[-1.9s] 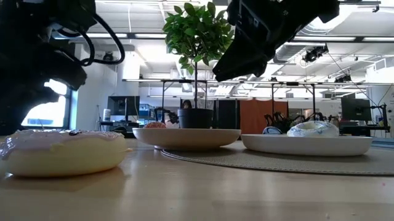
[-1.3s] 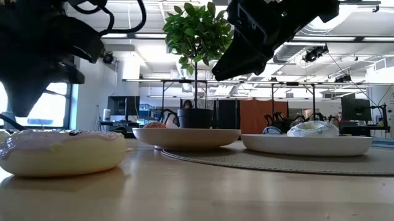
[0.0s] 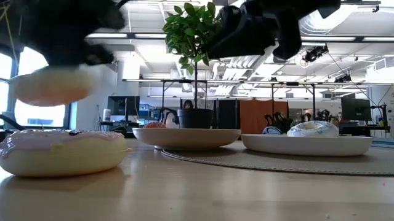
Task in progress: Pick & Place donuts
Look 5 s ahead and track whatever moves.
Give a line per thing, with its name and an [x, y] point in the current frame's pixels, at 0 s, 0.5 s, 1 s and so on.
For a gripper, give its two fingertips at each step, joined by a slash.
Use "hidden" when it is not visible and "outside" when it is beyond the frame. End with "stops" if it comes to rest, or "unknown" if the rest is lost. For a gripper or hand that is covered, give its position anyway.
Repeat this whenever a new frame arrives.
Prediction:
green-iced donut: [54, 85] [147, 48] [171, 28] [183, 20] [199, 29] [220, 62] [241, 95] [264, 104] [287, 113] [300, 119] [308, 122]
robot's left gripper: [66, 89]/[65, 89] [144, 60]/[144, 59] [169, 46]/[169, 44] [175, 42]/[175, 40] [195, 39]/[195, 37] [199, 52]/[199, 41] [202, 63]/[204, 50] [196, 64]/[196, 50] [186, 63]/[185, 46] [179, 70]/[177, 54] [179, 70]/[178, 54]
robot's right gripper: [208, 54]/[202, 50] [210, 42]/[203, 35] [206, 43]/[197, 36] [209, 13]/[194, 8] [207, 15]/[195, 8] [210, 35]/[208, 34] [241, 87]/[239, 86] [278, 103]/[276, 101] [286, 109]/[282, 105] [308, 118]/[292, 112] [323, 121]/[305, 118]

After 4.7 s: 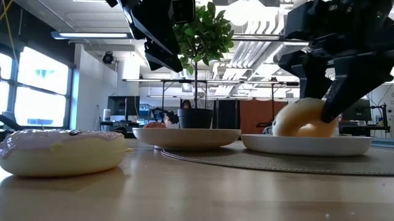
green-iced donut: [305, 122] [309, 122] [304, 121] [298, 120] [293, 120] [291, 123] [289, 125] [290, 131] [294, 137] stops
robot's left gripper: [179, 69]/[177, 54] [180, 69]/[179, 54] [179, 69]/[178, 53] [179, 71]/[178, 56] [175, 73]/[173, 59] [173, 74]/[171, 60] [173, 74]/[171, 60] [165, 71]/[163, 54] [151, 75]/[149, 58] [110, 78]/[108, 76] [97, 45]/[97, 45]
robot's right gripper: [321, 120]/[301, 116] [327, 122]/[308, 119] [356, 129]/[330, 125] [337, 126]/[315, 120] [298, 110]/[287, 106] [276, 97]/[274, 94] [277, 109]/[276, 106] [291, 120]/[282, 116] [293, 119]/[286, 119] [226, 62]/[223, 68] [161, 62]/[163, 73]

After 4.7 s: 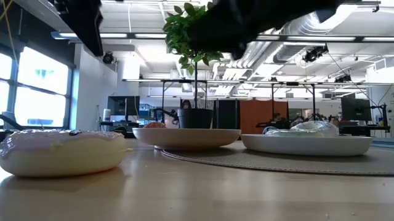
purple-iced donut: [62, 153] [62, 153] [62, 153] [64, 153] [69, 143] [119, 102] [250, 90] [266, 113] [275, 125] stops
robot's left gripper: [103, 56]/[101, 57] [92, 66]/[90, 69] [90, 87]/[88, 88] [94, 67]/[94, 67] [96, 66]/[96, 66] [96, 66]/[95, 66] [95, 67]/[94, 67] [97, 65]/[96, 65] [96, 66]/[95, 66] [96, 65]/[96, 65] [78, 33]/[78, 33]
robot's right gripper: [188, 34]/[190, 45] [133, 75]/[136, 87] [95, 98]/[101, 112] [97, 115]/[101, 130] [94, 131]/[95, 135] [117, 76]/[117, 77] [256, 72]/[256, 73] [274, 103]/[274, 103] [274, 117]/[273, 119] [261, 69]/[260, 74] [271, 12]/[266, 20]

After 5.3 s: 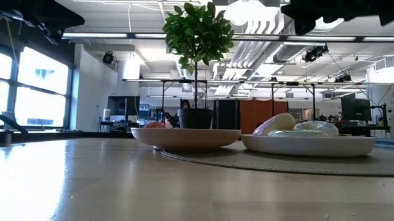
robot's left gripper: [84, 21]/[84, 20] [92, 30]/[92, 29] [95, 58]/[94, 58] [95, 50]/[94, 49] stops
robot's right gripper: [288, 1]/[280, 9] [321, 2]/[311, 11] [323, 19]/[313, 25] [322, 33]/[312, 39] [320, 47]/[310, 52] [320, 50]/[310, 55] stops

